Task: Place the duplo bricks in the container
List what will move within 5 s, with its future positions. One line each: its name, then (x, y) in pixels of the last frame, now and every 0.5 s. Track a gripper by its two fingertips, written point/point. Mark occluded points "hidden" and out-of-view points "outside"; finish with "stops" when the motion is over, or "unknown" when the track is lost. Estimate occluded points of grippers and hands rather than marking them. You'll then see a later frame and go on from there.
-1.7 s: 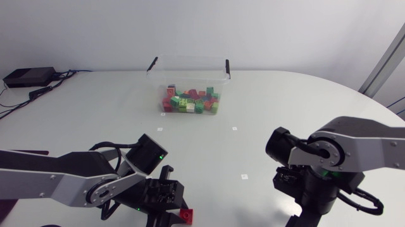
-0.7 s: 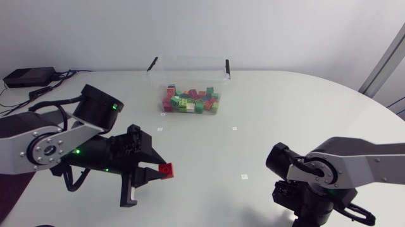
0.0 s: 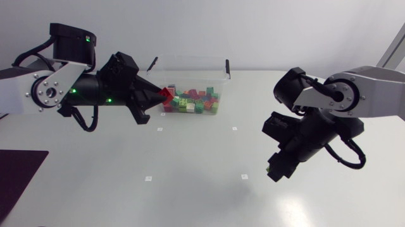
red duplo brick: (166, 96) (168, 77) (171, 69) (171, 97) (168, 101) stops
lime green duplo brick: (271, 170) (254, 142) (237, 114) (222, 92) (213, 74) (209, 65) (208, 88) (208, 105) stops
robot's left gripper: (162, 94)/(167, 101) (166, 69)/(172, 73) (168, 61)/(173, 64) (160, 61)/(177, 71) (146, 81)/(164, 100) (147, 98)/(163, 121) (157, 117)/(168, 144) (178, 167)/(173, 202) (189, 209)/outside (197, 219)/outside outside
robot's right gripper: (272, 177)/(278, 170) (250, 141)/(257, 135) (232, 118)/(240, 113) (217, 89)/(225, 86) (210, 75)/(218, 72) (203, 66)/(211, 63) (200, 67)/(221, 60) (230, 91)/(254, 81) (244, 135)/(266, 121) (242, 151)/(263, 133) (242, 151)/(264, 133)

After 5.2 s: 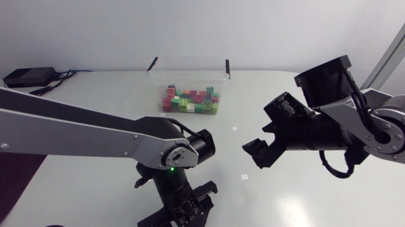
orange duplo brick: hidden hidden hidden hidden hidden hidden hidden (189, 209) (193, 172) (178, 132) (164, 104)
robot's left gripper: outside outside outside (202, 224)/outside outside outside outside (192, 218)/(183, 226) (198, 167)/(195, 178) (179, 128)/(179, 139) (161, 94)/(165, 103)
robot's right gripper: (242, 152)/(263, 133) (242, 156)/(264, 135) (242, 157)/(263, 136) (240, 158)/(261, 137) (243, 165)/(264, 143) (244, 170)/(265, 147) (247, 169)/(269, 145) (246, 179)/(266, 154) (242, 214)/(264, 193) outside/(264, 226) outside

